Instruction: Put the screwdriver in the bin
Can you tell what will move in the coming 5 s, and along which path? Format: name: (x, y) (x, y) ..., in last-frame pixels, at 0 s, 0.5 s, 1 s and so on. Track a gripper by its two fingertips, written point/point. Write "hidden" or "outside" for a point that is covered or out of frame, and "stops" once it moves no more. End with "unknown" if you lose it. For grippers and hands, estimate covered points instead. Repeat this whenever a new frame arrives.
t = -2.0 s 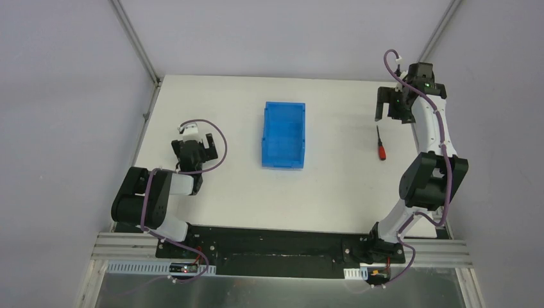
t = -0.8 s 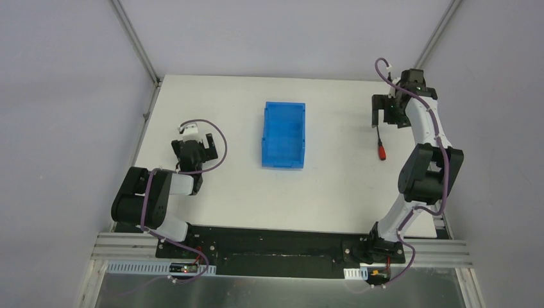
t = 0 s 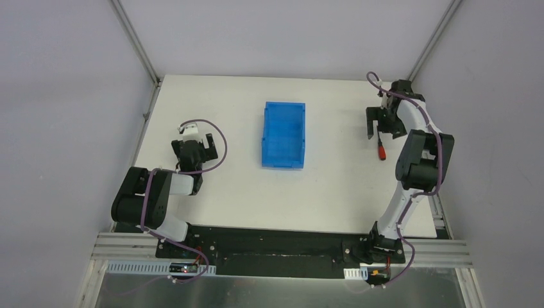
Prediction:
red-handled screwdriver: (380, 144) (380, 144) (380, 144) (380, 144) (380, 144) (379, 139) (375, 118) (347, 105) (311, 105) (289, 117) (287, 124)
right gripper: (370, 138)/(394, 138) (367, 143)/(390, 143) (368, 145)/(390, 146) (375, 145)/(387, 146) (378, 144)/(382, 145) (377, 140)/(381, 140) (373, 118)/(377, 119) (344, 105)/(349, 107) (309, 106)/(314, 106) (287, 119)/(292, 119) (284, 125)/(289, 125)

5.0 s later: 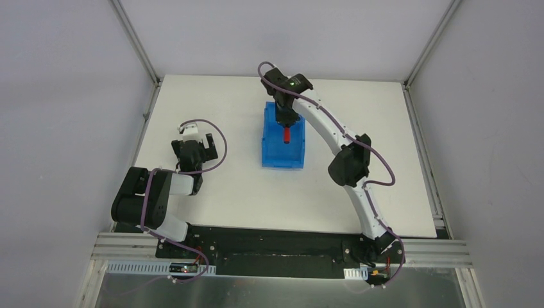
red-handled screwdriver: (286, 125) (283, 131) (283, 134) (284, 136) (284, 137) stops
right gripper: (284, 126)/(289, 126) (281, 132)/(286, 132) (280, 135)/(285, 135) (281, 137)/(286, 137) (281, 139)/(286, 139) (281, 140)/(286, 140) (281, 140)/(287, 140) (279, 140)/(288, 140) (276, 134)/(289, 135) (277, 120)/(292, 121) (285, 102)/(307, 103)

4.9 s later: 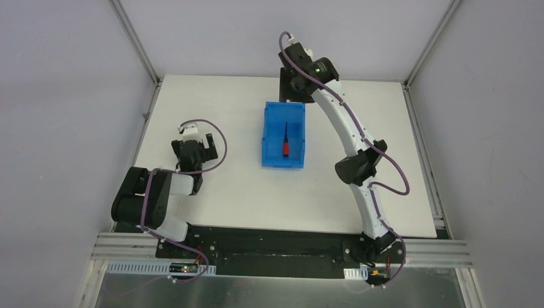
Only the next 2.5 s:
right gripper: (282, 101)/(304, 102) (310, 112)/(332, 114) (357, 121)/(383, 127) (367, 124)/(392, 129) stops

